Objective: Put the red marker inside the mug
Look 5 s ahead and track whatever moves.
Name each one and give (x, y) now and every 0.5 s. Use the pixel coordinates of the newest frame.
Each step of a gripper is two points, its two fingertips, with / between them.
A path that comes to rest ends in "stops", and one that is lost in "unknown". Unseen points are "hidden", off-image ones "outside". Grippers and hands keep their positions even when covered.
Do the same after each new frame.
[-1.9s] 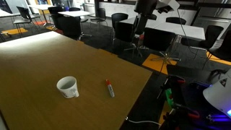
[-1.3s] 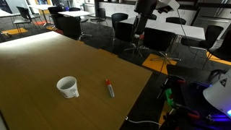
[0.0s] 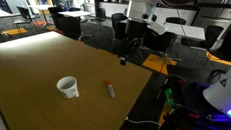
red marker: (110, 88) (110, 88) (110, 88) (110, 88) (110, 88) (110, 88) (110, 88) (110, 88) (110, 88) (112, 86) (117, 79)
gripper: (130, 58)/(122, 64) (124, 70)/(112, 75) (120, 78)/(107, 83) (120, 78)/(108, 83) (119, 78)/(107, 81) (117, 81)/(104, 83) (115, 84)/(104, 86) (112, 86)/(107, 87) (110, 86)/(107, 87) (112, 83)/(109, 84) (115, 76)/(112, 78)

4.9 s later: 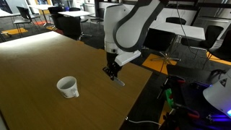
red marker: (117, 80) (116, 71) (115, 63) (112, 62) (112, 62) (111, 58) (109, 52) (105, 54) (100, 56) (95, 57) (89, 59)
gripper: (115, 77)/(112, 79) (116, 69)/(114, 71) (114, 61)/(111, 63) (111, 60)/(108, 62) (111, 61)/(108, 62) (110, 56)/(108, 58) (108, 51)/(107, 53) (103, 54)/(104, 55) (102, 56)/(103, 57) (95, 59)/(97, 61) (87, 60)/(91, 61)

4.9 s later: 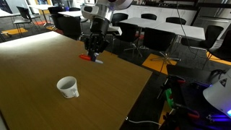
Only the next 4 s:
red marker: (91, 59) (79, 61) (70, 63) (67, 68) (63, 72) (62, 76) (62, 81) (63, 85) (63, 86)
gripper: (89, 60)/(92, 61) (76, 61)/(79, 63) (66, 63)/(69, 64) (61, 67)/(64, 68) (60, 72)/(62, 74) (62, 76)/(64, 78) (62, 77)/(64, 79) (59, 74)/(65, 80) (55, 64)/(62, 73)

